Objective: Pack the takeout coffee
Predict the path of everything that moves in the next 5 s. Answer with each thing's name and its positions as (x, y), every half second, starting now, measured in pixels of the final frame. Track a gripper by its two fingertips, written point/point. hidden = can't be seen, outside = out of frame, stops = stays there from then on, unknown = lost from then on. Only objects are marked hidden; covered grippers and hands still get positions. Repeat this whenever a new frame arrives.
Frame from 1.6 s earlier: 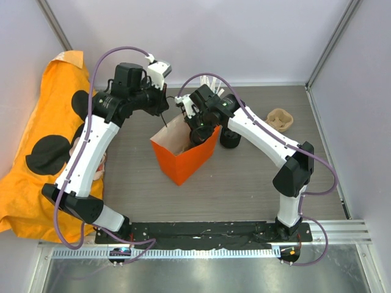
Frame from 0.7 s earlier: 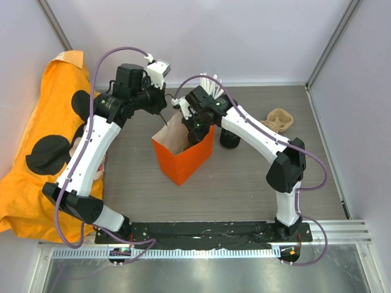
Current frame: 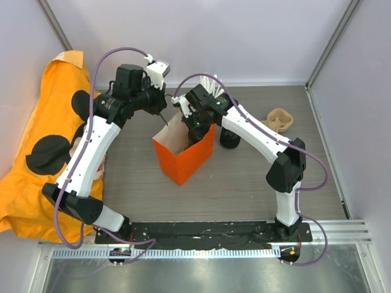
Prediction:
robot's left gripper: (166, 104)/(166, 105) (166, 105)/(167, 105) (166, 105)/(167, 105) (166, 105)/(167, 105) (165, 108)/(165, 108) (160, 106)/(161, 106) (154, 104)/(155, 105) (150, 104)/(150, 104) stops

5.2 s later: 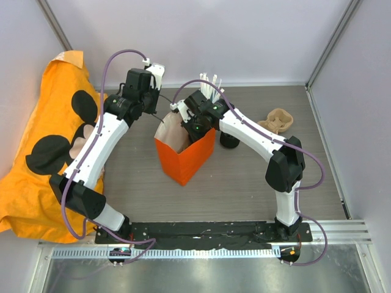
robot's left gripper: (150, 103)/(154, 104) (150, 103)/(155, 104) (150, 103)/(155, 104) (151, 102)/(159, 106) (151, 100)/(166, 108) (153, 102)/(169, 112) (151, 101)/(170, 115) stops
robot's right gripper: (195, 141)/(196, 140) (193, 143)/(198, 137) (191, 142)/(200, 132) (188, 132)/(200, 118) (190, 121)/(202, 104) (208, 89)/(226, 74) (229, 84)/(240, 81) (219, 88)/(227, 87) (217, 92)/(224, 92) (219, 91)/(219, 91) (222, 87)/(222, 87)

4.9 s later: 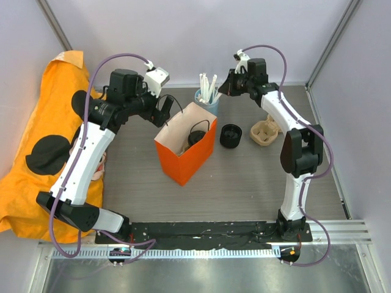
white wrapped straw: (214, 101) (214, 101) (214, 101) (213, 102) (213, 102) (214, 101) (219, 84) (215, 86) (195, 115) (185, 132) hidden
robot's left gripper: (150, 101)/(169, 116) (150, 101)/(170, 115) (150, 100)/(169, 115) (150, 100)/(170, 115) (150, 100)/(169, 115) (150, 100)/(170, 115) (149, 99)/(169, 114) (139, 88)/(160, 106) (109, 87)/(135, 102) (103, 91)/(129, 105) (104, 94)/(130, 107)
robot's right gripper: (220, 90)/(220, 90) (226, 71)/(231, 70) (220, 91)/(227, 91) (216, 94)/(221, 94) (216, 96)/(217, 96) (217, 95)/(217, 95) (226, 71)/(227, 71) (223, 73)/(223, 73) (193, 102)/(193, 102) (174, 125)/(174, 125) (173, 132)/(173, 132)

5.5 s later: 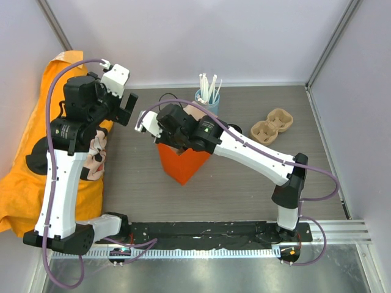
orange paper bag: (186, 144) (186, 144) (186, 143) (186, 143) (186, 143) (186, 143) (186, 143) (186, 143) (189, 149) (190, 152) (189, 154)
black lidded coffee cup: hidden hidden hidden (191, 142) (191, 142) (191, 142) (191, 142) (192, 143) (196, 149) (197, 153) (197, 156)
robot's left gripper: (103, 94)/(129, 107) (105, 95)/(131, 108) (110, 96)/(135, 110) (129, 106)/(149, 122) (140, 104)/(158, 120) (146, 97)/(164, 112) (147, 97)/(165, 112) (148, 96)/(166, 112) (151, 95)/(169, 111) stops
robot's right gripper: (170, 136)/(170, 135) (167, 143)/(173, 126) (169, 119)/(180, 98) (219, 86)/(237, 70) (217, 111)/(226, 95) (219, 128)/(219, 110) (206, 128)/(206, 117) (204, 125)/(204, 124) (201, 136)/(201, 135) (194, 147)/(194, 146) (193, 151)/(192, 144)

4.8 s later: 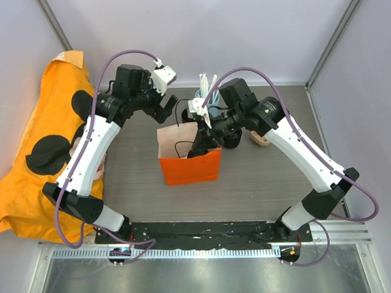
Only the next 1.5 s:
robot's left gripper: (154, 96)/(171, 113) (151, 95)/(169, 112) (100, 86)/(128, 98) (72, 86)/(106, 95)
robot's right gripper: (192, 149)/(192, 148) (197, 148)/(199, 123) (258, 98)/(279, 75) (290, 82)/(314, 71)

